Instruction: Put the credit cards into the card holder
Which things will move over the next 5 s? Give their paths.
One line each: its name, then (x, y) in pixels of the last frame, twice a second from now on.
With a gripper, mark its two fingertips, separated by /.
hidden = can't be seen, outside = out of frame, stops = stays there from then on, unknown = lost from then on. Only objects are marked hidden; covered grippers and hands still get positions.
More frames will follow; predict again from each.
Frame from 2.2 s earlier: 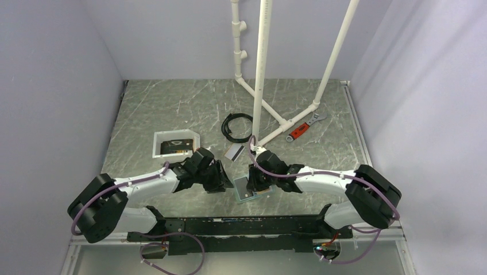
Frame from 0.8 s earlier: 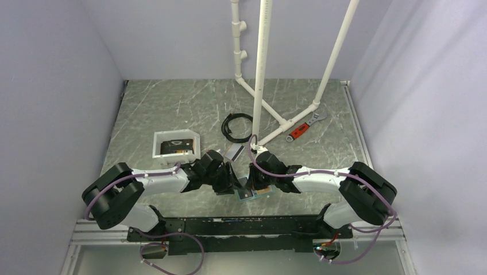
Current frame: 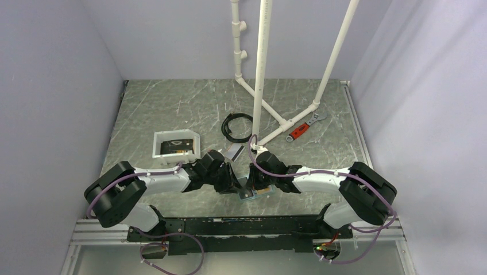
robot's left gripper: (238, 190)/(242, 188) (242, 186)/(247, 183) (235, 187)/(243, 182) (225, 192)/(234, 187) (222, 192)/(231, 187) (221, 190)/(230, 185) (228, 189)/(236, 184) (232, 185)/(240, 180) (221, 186)/(230, 179) (221, 187)/(230, 180) (231, 185)/(239, 180)
robot's right gripper: (247, 185)/(247, 185) (245, 186)/(245, 186) (245, 190)/(253, 186) (239, 194)/(251, 186) stops

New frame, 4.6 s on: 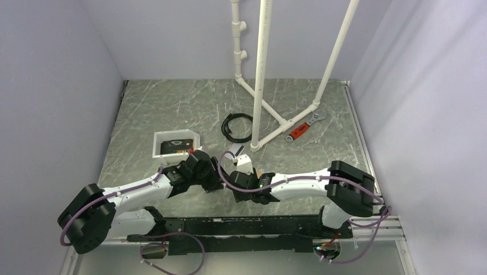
silver card with black stripe: (234, 152) (234, 152) (234, 152) (234, 152) (234, 152) (234, 152) (234, 152) (234, 152) (234, 153) (232, 158) (230, 163)
robot's left gripper: (223, 186)/(232, 180) (233, 185)/(241, 180) (235, 184)/(243, 179) (240, 184)/(244, 181) (252, 177)/(257, 173) (242, 168)/(252, 163) (223, 155)/(235, 152) (225, 146)/(235, 144) (226, 151)/(234, 148) (224, 158)/(231, 155) (230, 168)/(236, 164)
robot's right gripper: (237, 193)/(249, 189) (238, 193)/(249, 189) (238, 192)/(249, 189) (237, 193)/(251, 188) (255, 175)/(272, 173) (262, 173)/(271, 172) (243, 159)/(251, 160) (236, 155)/(242, 157) (234, 154)/(238, 155) (231, 157)/(235, 157) (231, 165)/(235, 164)

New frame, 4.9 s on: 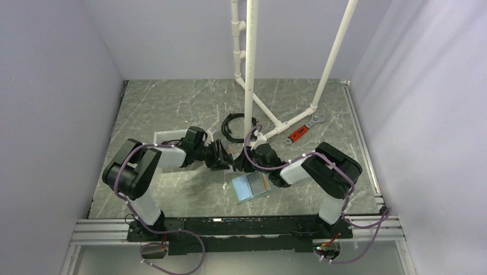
robot's left gripper: (230, 167)/(235, 164) (222, 163)/(230, 159) (220, 169)/(227, 164) (223, 166)/(226, 164) (225, 171)/(228, 168) (221, 168)/(229, 162) (225, 155)/(234, 150) (228, 148)/(237, 145) (231, 155)/(240, 152) (234, 159)/(242, 157) (229, 161)/(236, 157)
robot's right gripper: (232, 163)/(236, 163) (234, 169)/(240, 169) (232, 168)/(239, 169) (230, 166)/(235, 169) (229, 168)/(234, 171) (238, 166)/(244, 167) (239, 171)/(240, 171) stops

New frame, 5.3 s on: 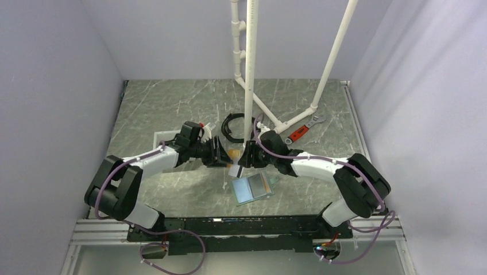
silver card with black stripe: (237, 169) (236, 167) (234, 166) (233, 165) (234, 163) (235, 162) (235, 160) (235, 159) (236, 159) (235, 160) (231, 165)
robot's left gripper: (227, 165)/(233, 162) (233, 178)/(233, 178) (234, 176)/(234, 176) (234, 173)/(234, 173) (226, 167)/(229, 166) (226, 168)/(228, 167) (228, 166)/(228, 166) (228, 166)/(228, 166) (228, 167)/(229, 166) (227, 166)/(228, 166) (219, 165)/(229, 161)
robot's right gripper: (239, 163)/(247, 162) (243, 160)/(249, 160) (237, 161)/(242, 161) (235, 166)/(241, 166) (244, 161)/(252, 160) (241, 159)/(250, 158) (239, 157)/(247, 157) (240, 152)/(248, 153) (237, 155)/(244, 156) (234, 165)/(241, 166) (242, 158)/(248, 158)

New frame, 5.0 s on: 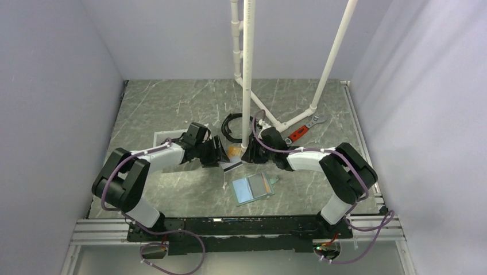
robot's left gripper: (219, 165)/(229, 161) (218, 162)/(229, 158) (219, 161)/(229, 158) (223, 165)/(233, 162) (225, 162)/(235, 158) (232, 148)/(238, 146) (231, 150)/(234, 149) (227, 155)/(231, 154) (222, 159)/(229, 158) (220, 160)/(228, 159) (218, 162)/(228, 160)
robot's right gripper: (242, 158)/(248, 158) (243, 161)/(246, 161) (241, 163)/(242, 163) (240, 162)/(240, 162) (238, 161)/(240, 161) (241, 161)/(243, 161) (240, 162)/(243, 162) (237, 166)/(243, 165) (237, 169)/(241, 167) (240, 168)/(243, 167) (237, 170)/(238, 170)

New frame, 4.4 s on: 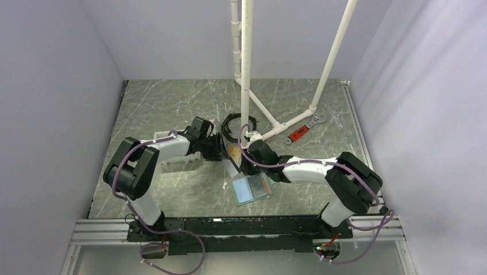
silver card with black stripe: (231, 167) (231, 166) (230, 165) (229, 164) (229, 163) (235, 160) (237, 158) (238, 157) (239, 156) (240, 153) (241, 151)
robot's left gripper: (221, 160)/(229, 158) (217, 162)/(227, 160) (221, 162)/(230, 160) (216, 158)/(226, 156) (221, 156)/(230, 154) (231, 148)/(238, 145) (232, 159)/(238, 154) (232, 155)/(238, 152) (239, 155)/(239, 155) (238, 152)/(238, 152) (239, 151)/(239, 151)
robot's right gripper: (240, 168)/(244, 167) (238, 171)/(239, 170) (237, 169)/(237, 169) (235, 169)/(236, 169) (236, 169)/(236, 168) (234, 169)/(234, 169) (237, 165)/(237, 165) (239, 165)/(239, 165) (240, 166)/(241, 166) (242, 167)/(252, 164) (246, 160)/(251, 160)

